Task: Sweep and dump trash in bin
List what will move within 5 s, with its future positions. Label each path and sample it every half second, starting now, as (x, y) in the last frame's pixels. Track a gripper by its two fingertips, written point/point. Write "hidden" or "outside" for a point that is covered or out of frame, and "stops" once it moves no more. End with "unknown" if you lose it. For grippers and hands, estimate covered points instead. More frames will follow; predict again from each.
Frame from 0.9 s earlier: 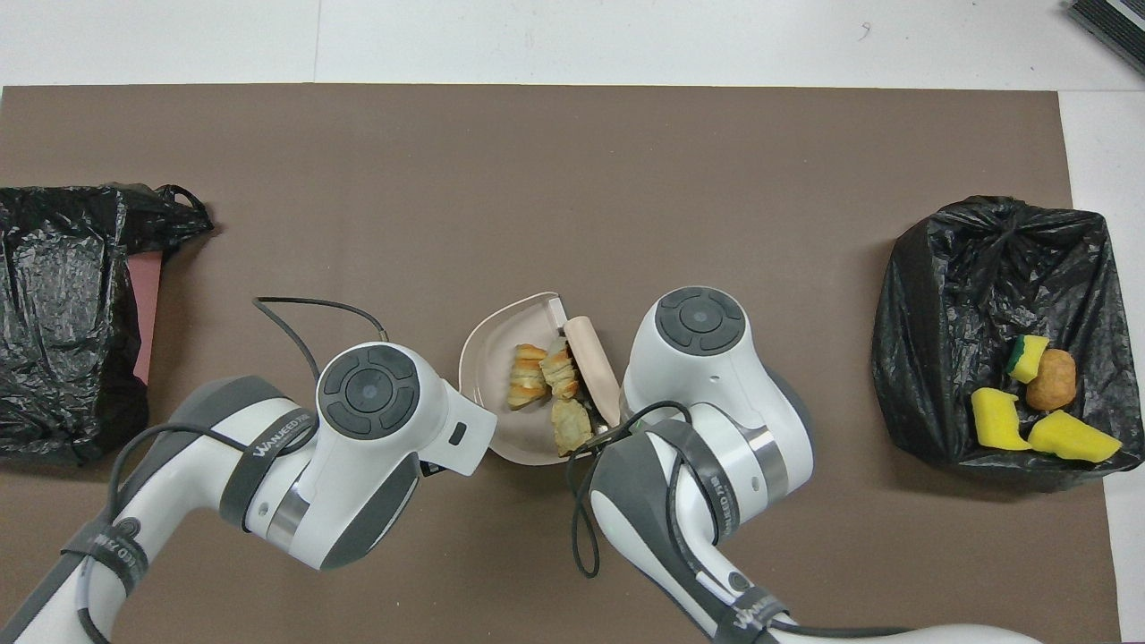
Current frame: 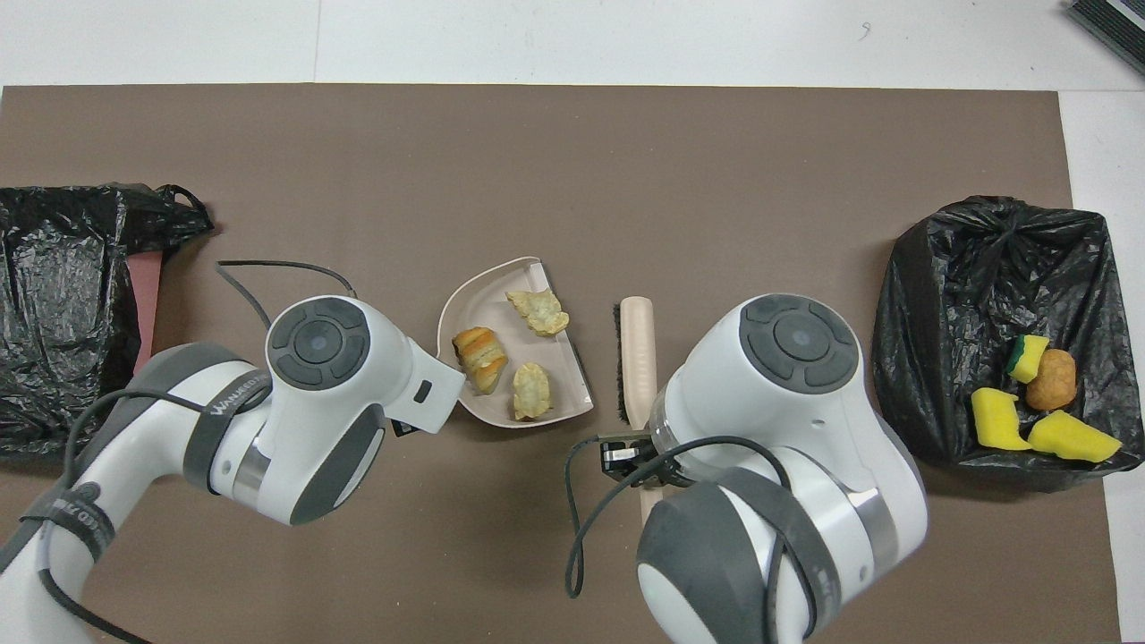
beige dustpan: (501, 351) (462, 325) (394, 298) (260, 282) (112, 290) (44, 304) hidden hidden hidden hidden (89, 261)
beige hand brush: (642, 415) (636, 498) (607, 529) (587, 533) (583, 541) stops
large orange-striped pastry piece: (480, 356) (444, 335) (382, 310) (256, 294) (117, 300) hidden hidden (54, 303) (86, 297) (86, 297) hidden
pale yellow pastry piece: (538, 311) (499, 293) (439, 263) (314, 244) (173, 250) (70, 268) (31, 272) (59, 259) (55, 252) (55, 252) hidden
small golden pastry piece: (530, 390) (496, 369) (432, 346) (299, 336) (153, 349) hidden hidden (74, 368) stops
robot's left gripper: (411, 392)/(404, 371) (376, 370)/(370, 348) (265, 332)/(260, 308) (116, 312)/(113, 285) outside outside outside outside outside outside outside
robot's right gripper: (656, 476)/(635, 477) (652, 570)/(630, 570) (616, 585)/(595, 586) (594, 594)/(571, 595) (611, 575)/(542, 577) (666, 453)/(594, 449) (770, 368)/(697, 362) (921, 294)/(841, 289) (1095, 291)/(994, 285) (1134, 311)/(1028, 303) (1143, 325)/(1038, 318)

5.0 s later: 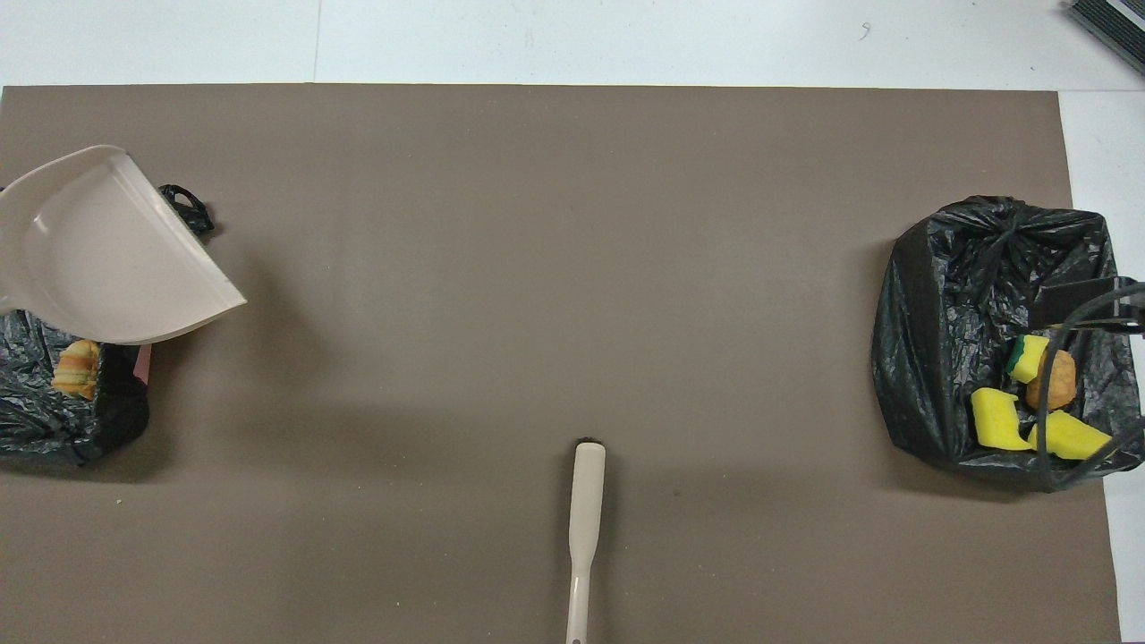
beige dustpan: (86, 261) (213, 240) (354, 247) (445, 253) (504, 258) (536, 271) (551, 283) stops
robot's left gripper: outside (126, 327)/(100, 309) (296, 342)/(268, 331) (411, 342)/(384, 334) (497, 341)/(473, 336) (551, 347)/(529, 346) (569, 333)/(512, 338) (454, 268)/(378, 280) (298, 253)/(217, 255) (161, 282)/(70, 280) (126, 324)/(27, 321)
robot's right gripper: (1143, 325)/(1037, 317) outside/(1054, 333) stops

